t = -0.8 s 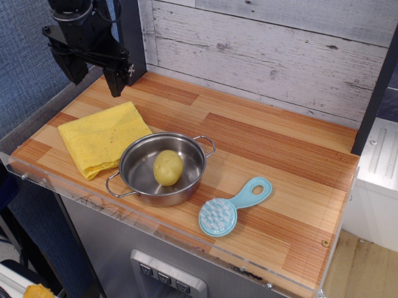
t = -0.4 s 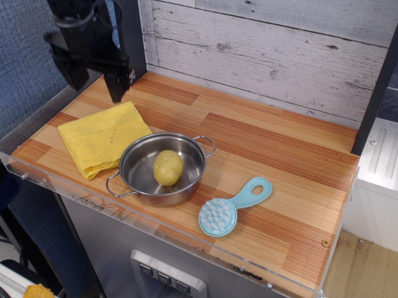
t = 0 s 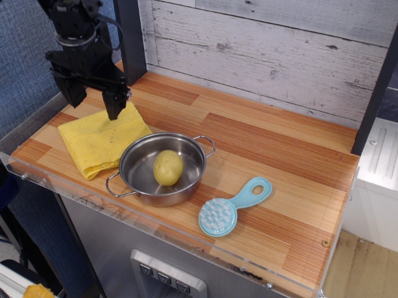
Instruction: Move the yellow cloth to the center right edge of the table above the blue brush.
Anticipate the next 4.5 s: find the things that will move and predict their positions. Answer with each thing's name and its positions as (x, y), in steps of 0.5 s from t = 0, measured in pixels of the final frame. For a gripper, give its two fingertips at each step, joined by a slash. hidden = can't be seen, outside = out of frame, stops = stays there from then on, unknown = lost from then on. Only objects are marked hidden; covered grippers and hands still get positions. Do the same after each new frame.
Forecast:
yellow cloth: (105, 138) (106, 137) (108, 135) (130, 130) (167, 123) (204, 116) (253, 131) (286, 152) (290, 168) (288, 172)
blue brush: (233, 207) (233, 207) (233, 207) (233, 207) (233, 207) (233, 207) (233, 207) (237, 212) (242, 219) (243, 222)
black robot gripper: (75, 107)/(113, 120) (78, 117)/(114, 130) (80, 126)/(115, 139) (103, 125)/(137, 139) (139, 117)/(173, 130) (176, 109)/(210, 122) (223, 122)/(257, 138) (254, 142)/(287, 162) (257, 152)/(293, 174) (254, 147)/(293, 168)

